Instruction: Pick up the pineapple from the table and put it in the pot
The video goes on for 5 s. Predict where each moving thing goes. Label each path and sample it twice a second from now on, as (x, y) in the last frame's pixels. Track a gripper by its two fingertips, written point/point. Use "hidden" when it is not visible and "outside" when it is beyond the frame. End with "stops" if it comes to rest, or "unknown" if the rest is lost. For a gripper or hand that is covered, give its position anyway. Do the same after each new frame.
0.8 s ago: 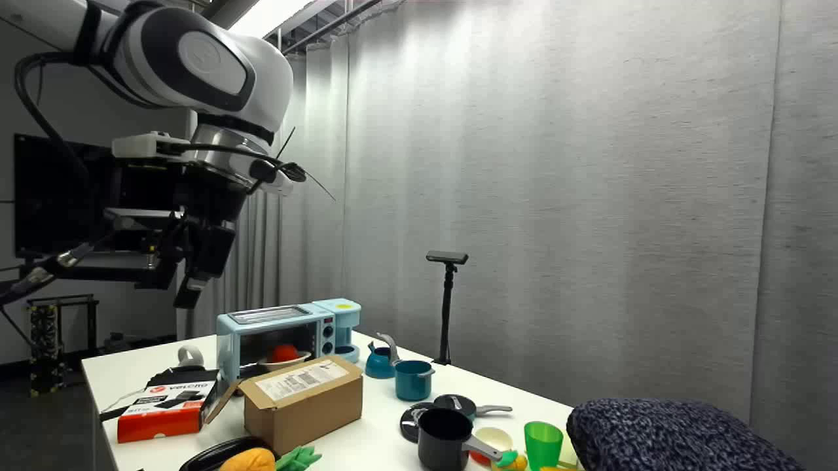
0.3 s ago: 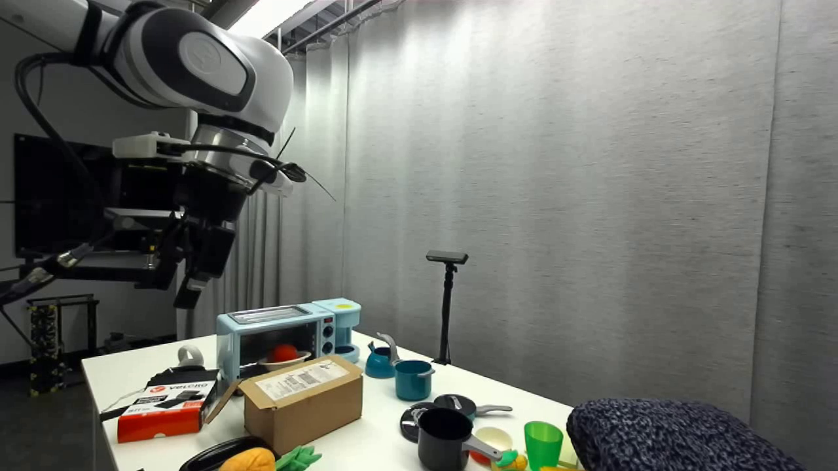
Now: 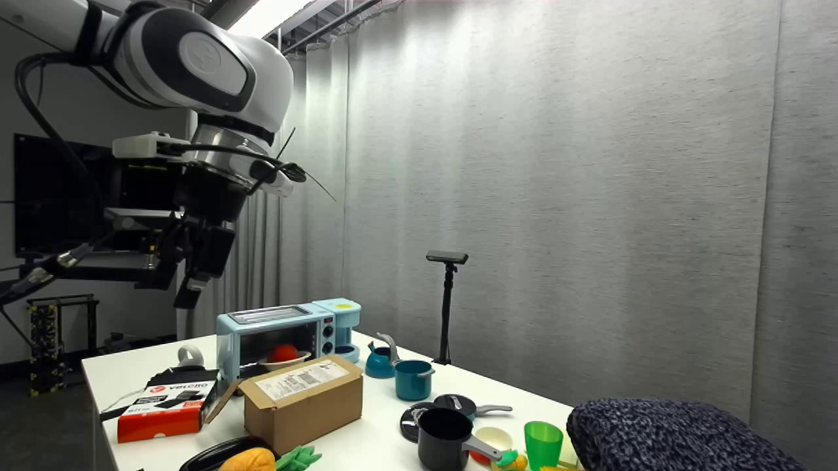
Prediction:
gripper: (183, 307)/(160, 288) (183, 307)/(160, 288) (197, 309)/(174, 291) (220, 367)/(195, 346) (219, 376)/(195, 354) (250, 365)/(229, 344) (270, 407)/(247, 385) (273, 422)/(250, 398) (279, 426)/(256, 401) (288, 465)/(261, 439) (283, 469)/(257, 446)

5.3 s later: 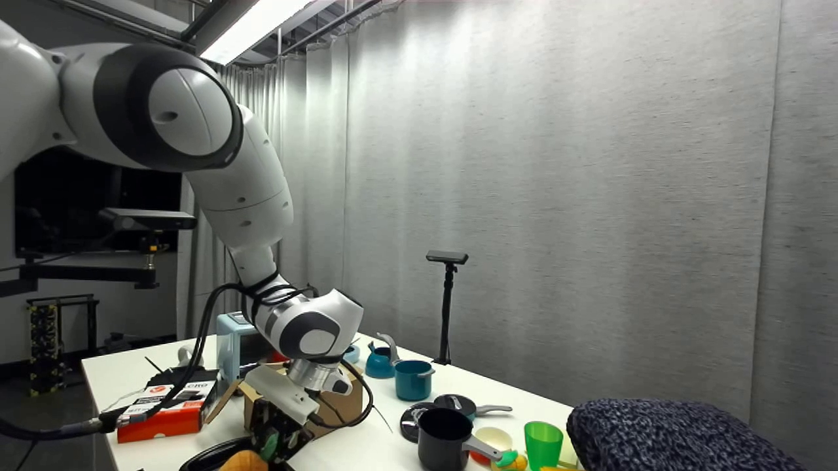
plush pineapple toy: (254, 467) (263, 452) (273, 438) (283, 430) (294, 428) (379, 400) (450, 349) (457, 352) (454, 366) (446, 387) (449, 402)
gripper: (268, 469)/(253, 456) (257, 460)/(255, 458) (278, 432)/(276, 430) (305, 408)/(303, 406) (306, 413)/(304, 411) (389, 388)/(387, 387) (455, 334)/(453, 334) (464, 338)/(462, 337) (461, 354)/(459, 353) (453, 375)/(451, 374) (456, 379)/(446, 371)

